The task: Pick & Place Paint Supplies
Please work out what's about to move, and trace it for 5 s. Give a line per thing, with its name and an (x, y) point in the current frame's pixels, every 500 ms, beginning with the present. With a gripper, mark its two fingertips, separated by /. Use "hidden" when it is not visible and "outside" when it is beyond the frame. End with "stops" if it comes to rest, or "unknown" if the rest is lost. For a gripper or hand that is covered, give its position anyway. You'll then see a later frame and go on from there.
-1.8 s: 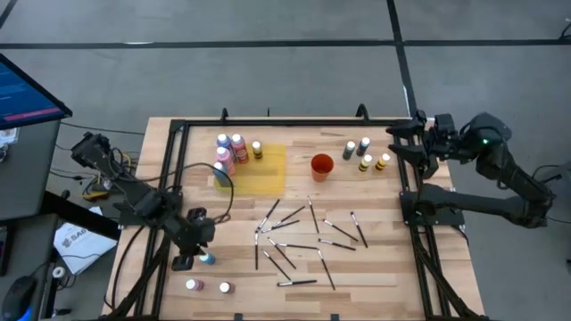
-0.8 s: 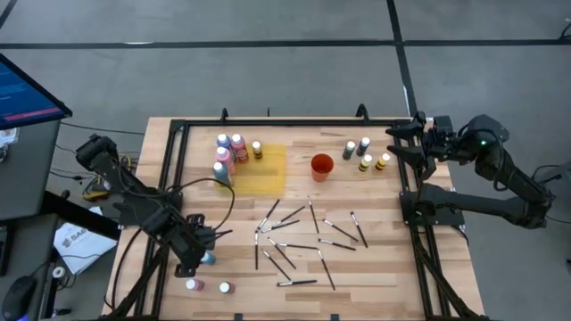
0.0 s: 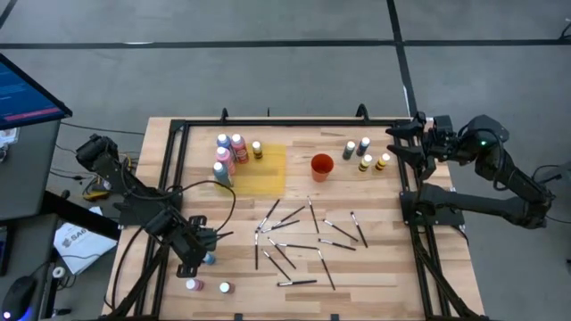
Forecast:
small teal paint bottle: (206, 258) (206, 258) (208, 259) (220, 234) (232, 209) (243, 179) hidden (251, 168) (250, 167) stops
robot's left gripper: (206, 248)/(203, 263) (207, 248)/(205, 262) (208, 250)/(205, 265) (208, 254)/(207, 260) (228, 222)/(229, 228) (239, 166)/(243, 169) (241, 159)/(246, 161) (249, 163)/(250, 169) (250, 164)/(248, 170) stops

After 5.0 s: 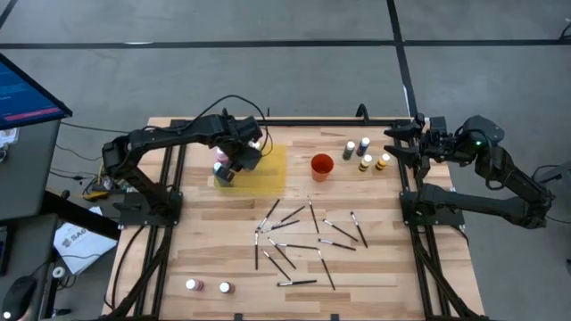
robot's left gripper: (248, 163)/(245, 168) (245, 165)/(241, 170) (243, 168)/(239, 172) (246, 165)/(241, 169) (245, 164)/(242, 169) (248, 167)/(245, 173) (250, 165)/(248, 171) (251, 162)/(248, 168) (252, 161)/(249, 168) (254, 159)/(251, 168) (257, 153)/(252, 165)

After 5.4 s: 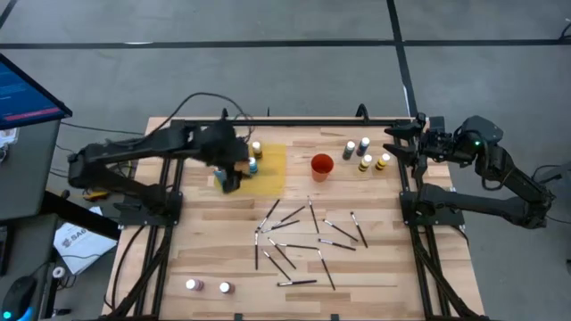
small pink paint bottle: (194, 285) (194, 285) (194, 285) (194, 285) (194, 285) (194, 285) (194, 285) (194, 284) (207, 265) (227, 214) (244, 179)
robot's left gripper: (250, 162)/(252, 177) (213, 232)/(210, 248) (194, 270)/(188, 288) (196, 278)/(190, 297) (192, 275)/(188, 293) (192, 278)/(188, 293) (192, 277)/(188, 290) (193, 277)/(191, 285) (202, 263)/(201, 269) (221, 208)/(224, 212) (235, 177)/(239, 180)

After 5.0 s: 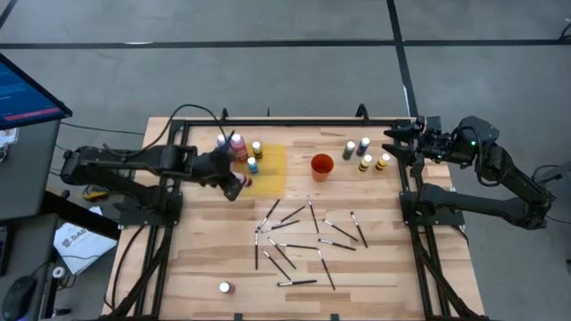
robot's left gripper: (235, 177)/(239, 180) (247, 169)/(249, 174) (243, 168)/(243, 174) (243, 165)/(241, 171) (242, 168)/(240, 174) (243, 168)/(241, 173) (244, 169)/(242, 174) (245, 168)/(243, 174) (245, 164)/(242, 174) (245, 160)/(242, 175) (235, 214)/(227, 231)

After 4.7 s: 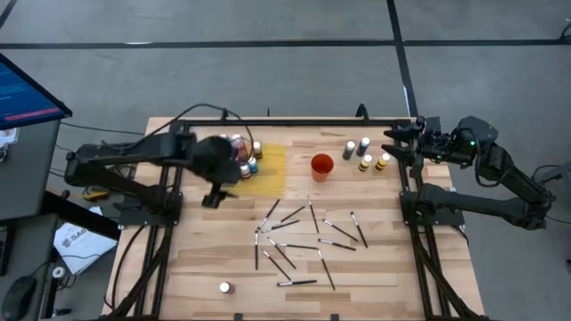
small red-brown paint bottle: (227, 288) (227, 288) (227, 288) (227, 288) (227, 288) (227, 288) (230, 280) (238, 227) hidden hidden hidden
robot's left gripper: (244, 180)/(238, 196) (231, 236)/(223, 254) (228, 269)/(220, 287) (227, 279)/(220, 298) (228, 279)/(222, 297) (226, 280)/(222, 292) (228, 279)/(226, 285) (233, 227)/(233, 233) (239, 179)/(241, 184) (237, 171)/(240, 175) (239, 175)/(242, 180)

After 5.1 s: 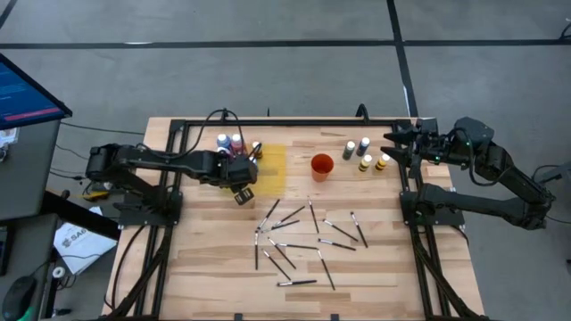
robot's left gripper: (239, 176)/(242, 180) (237, 179)/(240, 183) (237, 178)/(241, 184) (238, 177)/(243, 184) (236, 170)/(243, 179) (218, 138)/(225, 144) (193, 135)/(193, 135) (201, 153)/(201, 153) (207, 161)/(207, 161) (210, 166)/(210, 166) (211, 167)/(211, 167)
robot's right gripper: (380, 148)/(382, 136) (380, 149)/(383, 137) (380, 149)/(383, 137) (380, 149)/(383, 137) (379, 145)/(383, 133) (349, 131)/(358, 123) (345, 141)/(356, 134) (345, 148)/(355, 140) (344, 151)/(354, 144) (348, 149)/(352, 146) (341, 136)/(345, 133)

